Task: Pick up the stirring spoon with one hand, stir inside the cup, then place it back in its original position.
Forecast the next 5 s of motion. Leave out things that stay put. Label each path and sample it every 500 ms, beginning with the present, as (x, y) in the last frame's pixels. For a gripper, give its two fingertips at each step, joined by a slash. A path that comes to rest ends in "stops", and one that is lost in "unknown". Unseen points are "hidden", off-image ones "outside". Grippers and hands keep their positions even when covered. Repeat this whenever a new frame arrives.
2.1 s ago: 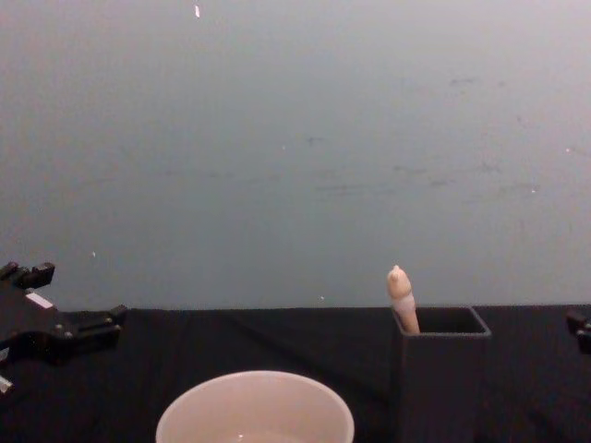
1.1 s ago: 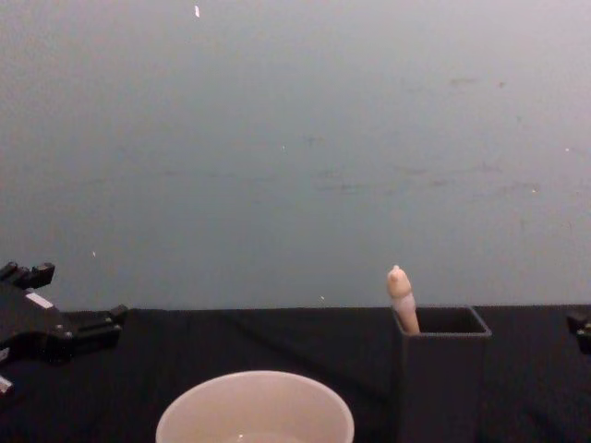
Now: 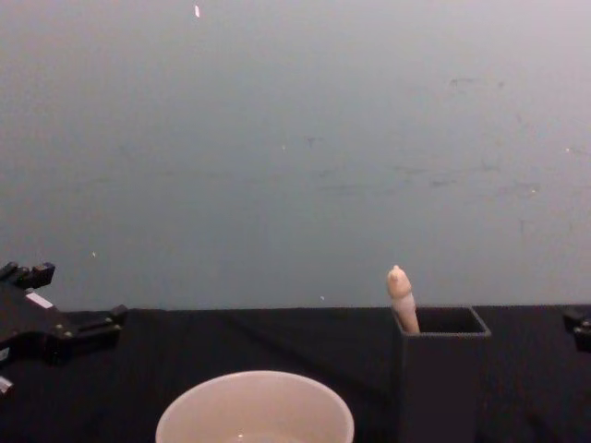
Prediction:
metal spoon with beige handle: (421, 365) (421, 365) (421, 365) (421, 365) (421, 365) (421, 365) (422, 364) (426, 361) (426, 360) (425, 327) (432, 225)
robot's right gripper: (573, 318)/outside (534, 269)/outside (445, 270)/(507, 239) (391, 296)/(453, 263) (371, 306)/(433, 271) (369, 307)/(432, 273) (377, 301)/(423, 276) (395, 293)/(411, 284) (396, 292)/(410, 284) (402, 254)/(417, 247) (421, 143)/(437, 139)

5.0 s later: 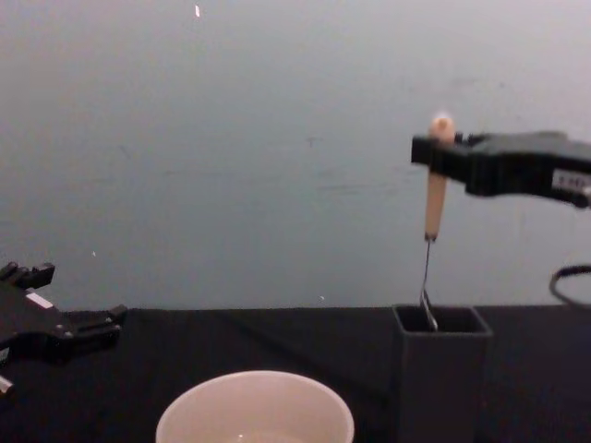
metal spoon with beige handle: (432, 225) (399, 183) (321, 238) (278, 307) (263, 357) (260, 373) (278, 372) (296, 371) (287, 383) (251, 397) (228, 392)
robot's right gripper: (421, 143)/(437, 139) (389, 99)/(405, 97) (310, 157)/(326, 153) (268, 223)/(285, 217) (251, 277)/(268, 270) (247, 297)/(264, 290) (264, 293)/(281, 286) (289, 284)/(306, 278) (280, 303)/(297, 295) (234, 320)/(252, 311) (207, 311)/(226, 303)

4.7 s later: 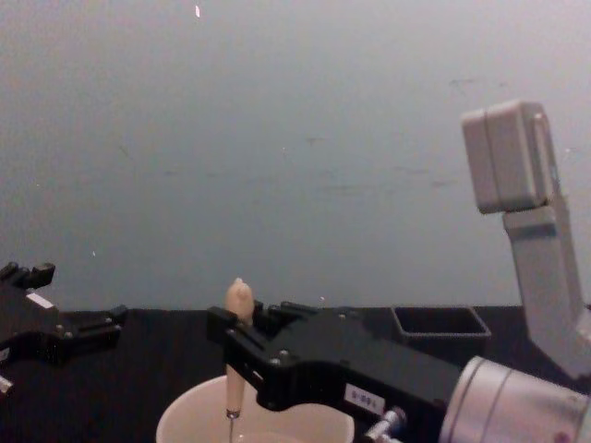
metal spoon with beige handle: (234, 401) (224, 387) (253, 376) (282, 365) (273, 380) (248, 392) (240, 375) (264, 362) (273, 370) (262, 388) (252, 406)
robot's right gripper: (219, 318)/(238, 309) (209, 309)/(227, 301) (242, 296)/(259, 289) (275, 289)/(291, 282) (271, 303)/(288, 296) (233, 313)/(251, 305) (217, 304)/(235, 296) (253, 284)/(270, 278) (282, 294)/(298, 288) (277, 311)/(294, 304) (238, 324)/(256, 315)

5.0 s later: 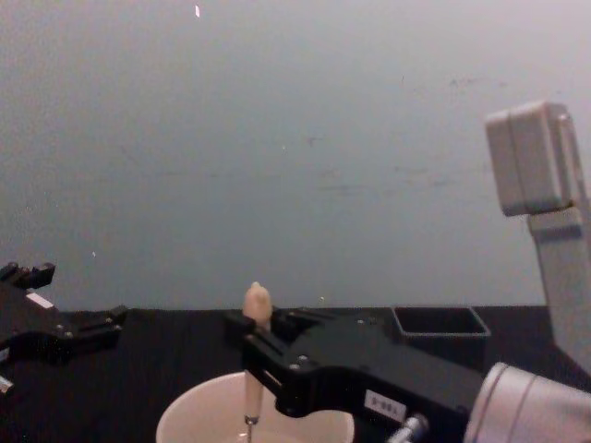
metal spoon with beige handle: (252, 406) (239, 383) (261, 372) (292, 339) (324, 269) (356, 199) (397, 200) (441, 219) (448, 252) (445, 284) (442, 307)
robot's right gripper: (238, 324)/(256, 315) (217, 306)/(235, 299) (249, 291)/(266, 285) (267, 293)/(284, 287) (278, 235)/(295, 230) (346, 112)/(363, 111) (430, 89)/(447, 89) (449, 132)/(466, 131) (448, 171)/(465, 169) (436, 220)/(453, 216) (429, 245)/(445, 240)

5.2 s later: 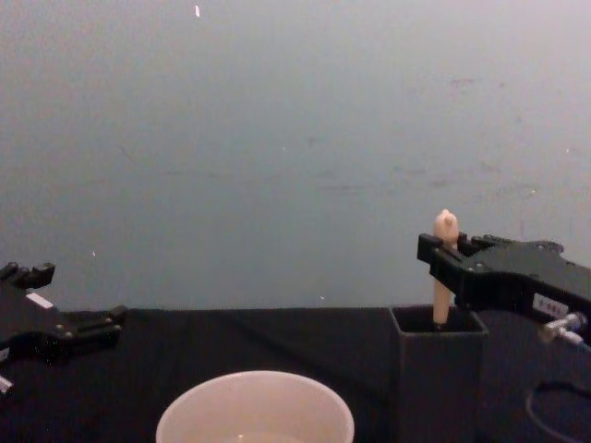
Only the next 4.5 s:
metal spoon with beige handle: (440, 316) (428, 319) (414, 325) (409, 327) stops
robot's right gripper: (429, 244)/(445, 239) (412, 245)/(457, 233) (399, 249)/(472, 230) (399, 245)/(472, 226) (451, 144)/(526, 140) (494, 247)/(569, 233) (487, 295)/(561, 277) stops

